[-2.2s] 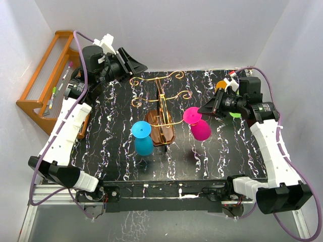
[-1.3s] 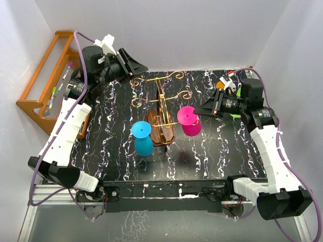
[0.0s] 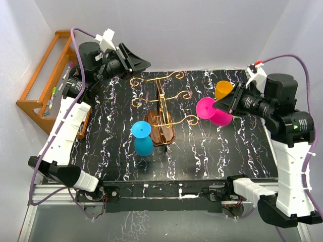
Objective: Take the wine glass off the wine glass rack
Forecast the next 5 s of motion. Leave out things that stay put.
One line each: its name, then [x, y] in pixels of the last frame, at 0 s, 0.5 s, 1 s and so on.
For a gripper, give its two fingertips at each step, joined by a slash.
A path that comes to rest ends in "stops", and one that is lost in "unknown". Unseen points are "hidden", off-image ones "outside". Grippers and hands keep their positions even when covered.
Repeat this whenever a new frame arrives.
pink wine glass: [216, 113] [204, 86] [189, 63] [183, 58] [179, 63] [178, 66] [180, 63] [194, 57] [212, 50] [193, 48] [190, 55]
robot's left gripper: [145, 68]/[150, 64] [156, 71]/[158, 67] [164, 68]/[165, 66] [174, 70]/[175, 67] [176, 67]/[176, 66] [176, 71]/[176, 70] [176, 71]/[176, 71] [172, 74]/[175, 72] [169, 74]/[172, 69] stops
robot's right gripper: [213, 104]/[214, 104] [200, 72]/[200, 73] [192, 53]/[192, 53] [188, 52]/[188, 52] [184, 57]/[185, 57] [180, 71]/[181, 71] [176, 74]/[176, 74] [185, 73]/[185, 73] [196, 76]/[197, 75] [179, 77]/[179, 76] [172, 77]/[173, 76]

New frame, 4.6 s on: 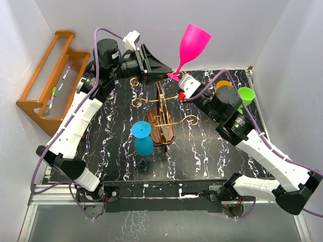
pink wine glass: [191, 49] [190, 56] [186, 60] [162, 62] [150, 70] [156, 73] [161, 72] [190, 60] [212, 75] [216, 106] [216, 111]
robot's left gripper: [168, 75]/[172, 70] [169, 75]/[171, 72] [163, 72]/[164, 72] [119, 65]/[120, 64] [124, 80]/[125, 80] [130, 81]/[131, 81] [136, 78]/[136, 78] [125, 78]/[134, 73] [110, 89]/[119, 84] [107, 99]/[116, 94] [110, 107]/[119, 103]
robot's right gripper: [176, 78]/[177, 77] [172, 77]/[173, 76] [176, 90]/[184, 81] [191, 82]/[192, 82] [174, 50]/[182, 48] [170, 62]/[175, 61] [172, 68]/[174, 67] [195, 57]/[195, 57] [225, 79]/[226, 80] [228, 110]/[229, 110] [225, 109]/[229, 110]

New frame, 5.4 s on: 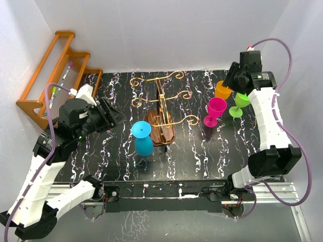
blue wine glass: [143, 139] [143, 139] [143, 139] [136, 138] [129, 136] [131, 129] [141, 128] [155, 118] [172, 82] [178, 64] [181, 61]
gold wire glass rack with wooden base: [161, 110] [161, 110] [161, 110] [162, 111] [162, 111] [162, 111] [162, 111] [163, 108] [167, 101] stops
robot's left gripper: [117, 119]/[125, 115] [130, 133]/[137, 129] [135, 133]/[141, 129] [137, 130]/[137, 130] [134, 127]/[135, 126] [134, 117]/[135, 116] [146, 119]/[146, 119] [154, 116]/[155, 116] [166, 76]/[166, 76] [174, 56]/[174, 55] [181, 58]/[181, 58]
robot's right gripper: [224, 86]/[233, 89] [221, 65]/[229, 68] [216, 67]/[222, 69] [216, 68]/[222, 70] [217, 68]/[223, 69] [217, 67]/[222, 68] [215, 67]/[221, 69] [209, 65]/[213, 66] [206, 60]/[210, 61] [203, 62]/[206, 63] [199, 69]/[200, 68]

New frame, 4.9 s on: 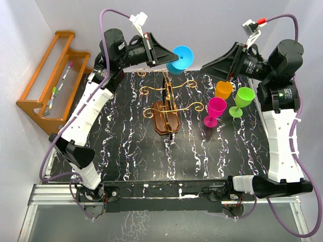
blue wine glass: [180, 60] [186, 64] [194, 60] [219, 53] [206, 44] [190, 49] [197, 53] [205, 56] [203, 57] [200, 58] [197, 60]
robot's left gripper: [178, 57]/[178, 56] [184, 60]/[184, 60] [184, 64]/[185, 64] [170, 69]/[176, 64] [174, 69]/[179, 62] [175, 70]/[179, 64] [174, 71]/[178, 65] [174, 73]/[178, 66] [175, 73]/[179, 66] [176, 75]/[179, 70] [176, 75]/[177, 73]
robot's right gripper: [201, 69]/[202, 67] [191, 71]/[193, 70] [186, 70]/[186, 70] [203, 72]/[204, 72] [187, 71]/[188, 70] [172, 78]/[173, 77] [175, 80]/[175, 79] [186, 79]/[186, 78] [181, 79]/[182, 78] [183, 77]/[184, 76] [180, 77]/[181, 77]

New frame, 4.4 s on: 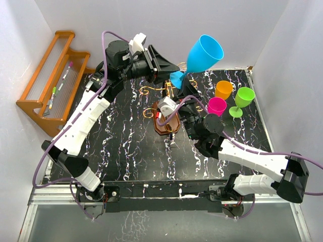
blue wine glass: [201, 58] [198, 59] [195, 61] [176, 59] [151, 61] [143, 65] [153, 69] [163, 74] [187, 70] [249, 69] [246, 96]
robot's left gripper: [176, 74]/[179, 69] [175, 76]/[178, 71] [175, 75]/[175, 75] [153, 64]/[153, 63] [107, 63]/[108, 62] [122, 77]/[123, 77] [131, 76]/[132, 76] [135, 76]/[136, 76] [131, 75]/[140, 72] [123, 78]/[132, 74] [124, 89]/[132, 86]
robot's right gripper: [182, 78]/[183, 77] [180, 77]/[181, 77] [178, 80]/[186, 75] [192, 90]/[203, 84] [204, 58]/[205, 58] [179, 56]/[181, 55] [181, 66]/[183, 64] [177, 71]/[180, 69] [176, 67]/[177, 67] [252, 62]/[253, 63] [261, 113]/[262, 113]

